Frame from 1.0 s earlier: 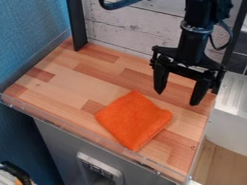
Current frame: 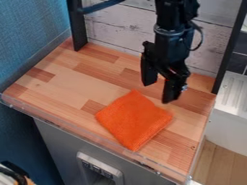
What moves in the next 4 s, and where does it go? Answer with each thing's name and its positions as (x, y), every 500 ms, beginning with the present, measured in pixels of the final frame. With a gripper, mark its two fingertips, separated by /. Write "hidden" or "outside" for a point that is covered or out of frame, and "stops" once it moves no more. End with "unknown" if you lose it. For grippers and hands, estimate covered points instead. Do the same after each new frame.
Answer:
orange cloth: (134, 119) (134, 119) (134, 119) (134, 119) (133, 120) (133, 121) (139, 121) (148, 123) (156, 126)
robot gripper: (149, 85)/(169, 102) (141, 84)/(150, 98) (140, 93)/(141, 98) (139, 108)/(140, 112) (135, 117)/(136, 120) (134, 121)/(136, 123) (141, 122)/(144, 124) (147, 122)/(154, 124) (153, 122)/(165, 124)

